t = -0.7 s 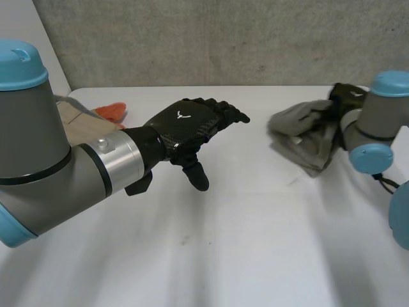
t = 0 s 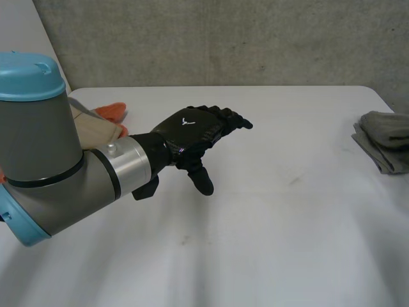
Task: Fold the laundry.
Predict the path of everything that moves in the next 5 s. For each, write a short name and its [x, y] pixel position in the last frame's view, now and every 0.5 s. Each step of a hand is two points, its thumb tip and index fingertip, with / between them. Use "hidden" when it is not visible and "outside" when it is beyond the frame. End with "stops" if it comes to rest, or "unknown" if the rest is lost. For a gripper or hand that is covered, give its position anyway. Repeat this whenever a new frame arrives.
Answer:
khaki shorts: [64, 150] [64, 150] [64, 150] [97, 156] [180, 169] [197, 171] [197, 171] [202, 175] [231, 191] [253, 205] [253, 205]
left robot hand: [208, 193]/[251, 126] [202, 179]/[242, 111] [124, 156]/[150, 99] [113, 156]/[134, 104] [230, 194]/[265, 135] [165, 164]/[184, 103] [116, 196]/[129, 146] [120, 205]/[132, 162] [127, 190]/[140, 145] [137, 169]/[151, 124] [156, 159]/[166, 130]
right robot hand: outside outside outside [285, 169]/[266, 109] [323, 151]/[314, 88] [305, 167]/[288, 109] [280, 200]/[256, 153] [294, 224]/[267, 186] [333, 239]/[296, 194] [356, 227]/[314, 177] [311, 179]/[288, 137]

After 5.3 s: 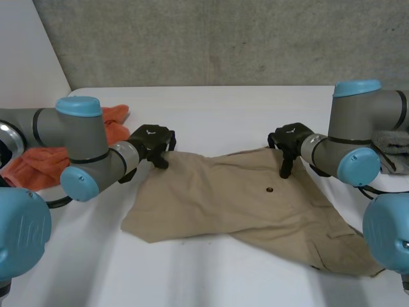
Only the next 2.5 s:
khaki shorts: [253, 205] [228, 118] [208, 42] [210, 83] [212, 123] [213, 163]
left robot hand: [165, 166]/[171, 149] [135, 61]/[143, 50] [121, 36]/[130, 22] [128, 84]/[138, 69] [135, 132]/[145, 115] [142, 179]/[152, 161]
right robot hand: [284, 176]/[272, 146] [303, 65]/[297, 50] [298, 27]/[293, 10] [294, 96]/[285, 73] [290, 165]/[278, 136] [285, 235]/[271, 199]

